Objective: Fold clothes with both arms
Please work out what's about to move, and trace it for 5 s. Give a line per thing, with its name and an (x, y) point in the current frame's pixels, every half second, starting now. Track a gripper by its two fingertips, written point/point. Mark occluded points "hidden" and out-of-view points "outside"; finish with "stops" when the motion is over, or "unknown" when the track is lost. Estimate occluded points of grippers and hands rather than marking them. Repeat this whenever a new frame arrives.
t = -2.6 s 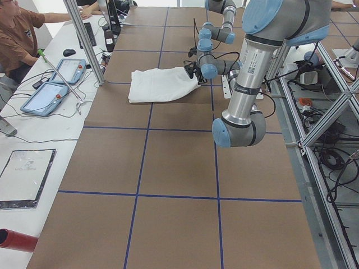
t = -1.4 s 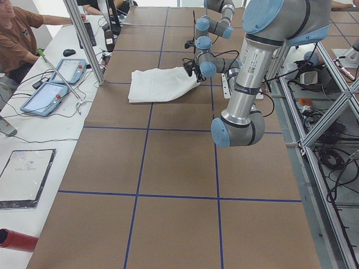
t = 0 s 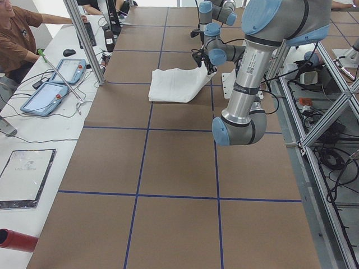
white cloth: (178, 84) (175, 85) (172, 86) (171, 86) (169, 86) stops
robot's left gripper: (210, 74)/(209, 74) (195, 74)/(195, 74) (181, 76)/(180, 75) (170, 79)/(170, 79) (162, 85)/(162, 85) (158, 86)/(158, 86) (159, 86)/(158, 85) (155, 90)/(150, 82) (151, 94)/(147, 83) (147, 100)/(143, 89) (143, 113)/(143, 101)
robot's right gripper: (208, 60)/(208, 60) (194, 59)/(194, 59) (177, 58)/(177, 58) (166, 61)/(167, 61) (164, 64)/(165, 64) (164, 66)/(165, 65) (164, 66)/(165, 66) (158, 62)/(164, 59) (165, 69)/(170, 65) (164, 76)/(167, 70) (155, 61)/(155, 55)

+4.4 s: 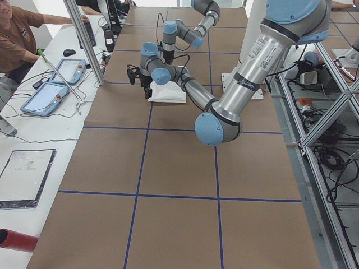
robot's left gripper: (147, 99)/(143, 88) (145, 109)/(144, 97) (135, 132)/(139, 119) (129, 166)/(136, 150) (138, 183)/(146, 165) (146, 193)/(152, 175) (160, 192)/(164, 174) (165, 197)/(169, 178) (165, 201)/(170, 181) stops
robot's right gripper: (166, 77)/(169, 71) (157, 68)/(158, 61) (153, 42)/(152, 36) (164, 23)/(162, 18) (172, 18)/(170, 14) (171, 15)/(170, 9) (175, 7)/(176, 3) (179, 4)/(180, 1) stops

